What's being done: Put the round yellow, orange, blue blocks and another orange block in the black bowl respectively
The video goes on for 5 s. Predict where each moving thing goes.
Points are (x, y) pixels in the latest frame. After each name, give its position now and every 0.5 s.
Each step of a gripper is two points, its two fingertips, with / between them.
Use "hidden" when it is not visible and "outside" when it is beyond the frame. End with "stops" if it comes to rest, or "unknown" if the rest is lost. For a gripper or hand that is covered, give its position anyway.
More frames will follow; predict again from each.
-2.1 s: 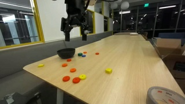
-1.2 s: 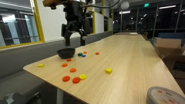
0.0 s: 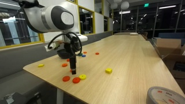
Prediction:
gripper: (74, 74)/(74, 67) (73, 73)/(75, 66) (74, 72)/(75, 66) (82, 69)/(80, 64) (92, 71)/(87, 64) (82, 76)/(79, 68) (81, 75)/(78, 66) (76, 69)/(70, 63) (72, 66)/(65, 60) (74, 73)/(68, 67) (75, 79)/(70, 73)

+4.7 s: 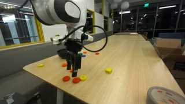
round yellow block: (83, 78) (83, 78) (83, 78) (83, 78) (83, 78) (83, 78) (83, 78) (83, 78) (83, 78) (85, 73) (88, 67)
gripper: (74, 76)/(69, 70) (77, 80)/(72, 74) (80, 79)/(77, 74) (85, 80)/(84, 72) (89, 79)/(87, 71) (87, 78)/(85, 70) (87, 80)/(83, 72) (84, 82)/(80, 74) (85, 81)/(81, 76) (85, 79)/(83, 75) (91, 69)/(87, 67)

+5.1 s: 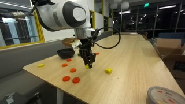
round yellow block: (88, 66) (87, 53) (85, 44) (80, 43) (73, 41) (69, 44) hidden hidden hidden hidden hidden
gripper: (90, 68)/(87, 65) (90, 52)/(85, 51) (88, 45)/(84, 45) (82, 43)/(78, 43) (74, 41)/(70, 41) (69, 44)/(66, 44) (72, 45)/(65, 44) (88, 44)/(79, 43) (99, 50)/(90, 50) (100, 50)/(92, 51) (100, 49)/(92, 49)

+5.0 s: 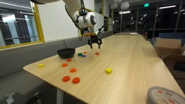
round orange block: (97, 53) (97, 53) (97, 53) (97, 53) (97, 53) (96, 52) (91, 46) (80, 44) (72, 46) hidden hidden
gripper: (100, 49)/(92, 49) (100, 50)/(93, 50) (100, 52)/(94, 51) (100, 54)/(94, 52) (100, 54)/(95, 53) (99, 54)/(96, 53) (93, 47)/(90, 46) (82, 45)/(79, 44) (73, 47)/(70, 47) (69, 48)/(65, 47) (79, 49)/(71, 49)

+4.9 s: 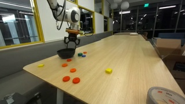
gripper: (75, 49)/(68, 48) (85, 53)/(75, 54) (84, 57)/(74, 60) (84, 56)/(74, 60) (86, 54)/(77, 58) (86, 52)/(78, 56) (87, 52)/(79, 56) (86, 54)/(79, 57) (87, 54)/(80, 57) (88, 54)/(81, 57) (88, 54)/(82, 57)

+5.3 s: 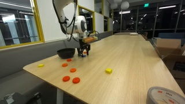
round blue block: (84, 56) (85, 54) (80, 50) (72, 45) (67, 45) hidden hidden hidden hidden hidden hidden
gripper: (88, 55)/(83, 57) (87, 55)/(84, 56) (85, 48)/(82, 50) (73, 45)/(71, 46) (68, 47)/(66, 47) (73, 46)/(67, 46) (78, 48)/(70, 49) (74, 51)/(64, 51) (68, 54)/(58, 54) (76, 56)/(67, 55) (79, 56)/(71, 56)

